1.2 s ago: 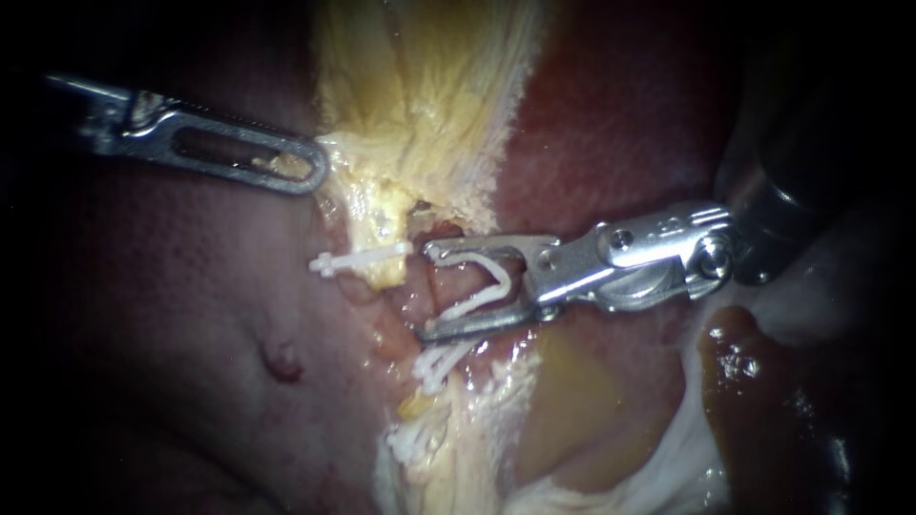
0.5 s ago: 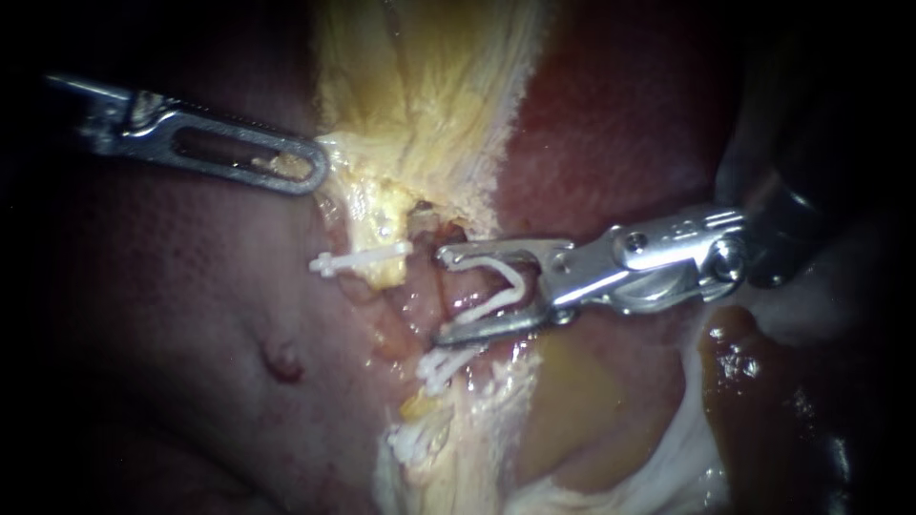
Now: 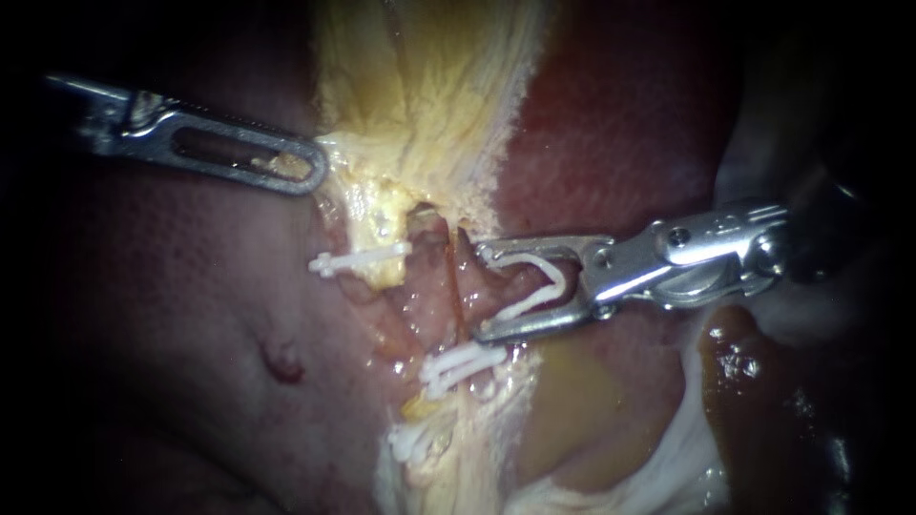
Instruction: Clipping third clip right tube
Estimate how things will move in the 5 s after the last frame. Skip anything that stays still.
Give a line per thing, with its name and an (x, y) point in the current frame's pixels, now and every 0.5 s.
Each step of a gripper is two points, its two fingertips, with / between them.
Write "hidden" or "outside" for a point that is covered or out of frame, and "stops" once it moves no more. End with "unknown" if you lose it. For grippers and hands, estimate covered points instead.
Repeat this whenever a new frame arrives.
white surgical clip: (525, 283) (514, 282) (503, 281) (490, 282) (475, 286) (463, 289) (467, 290) (472, 286) (477, 282) (481, 282) (487, 285)
thin reddish tube: (458, 286) (456, 284) (455, 282) (454, 281) (455, 282) (456, 283) (462, 280) (465, 277) (470, 276) (475, 276) (481, 280)
right gripper: (477, 248)/(474, 335) (471, 249)/(463, 333) (464, 251)/(452, 331) (452, 254)/(439, 331) (429, 258)/(425, 333) (410, 262)/(415, 336) (408, 263)/(419, 339) (410, 259)/(422, 333) (414, 258)/(425, 323) (419, 269)/(428, 312) (425, 286)/(428, 305)

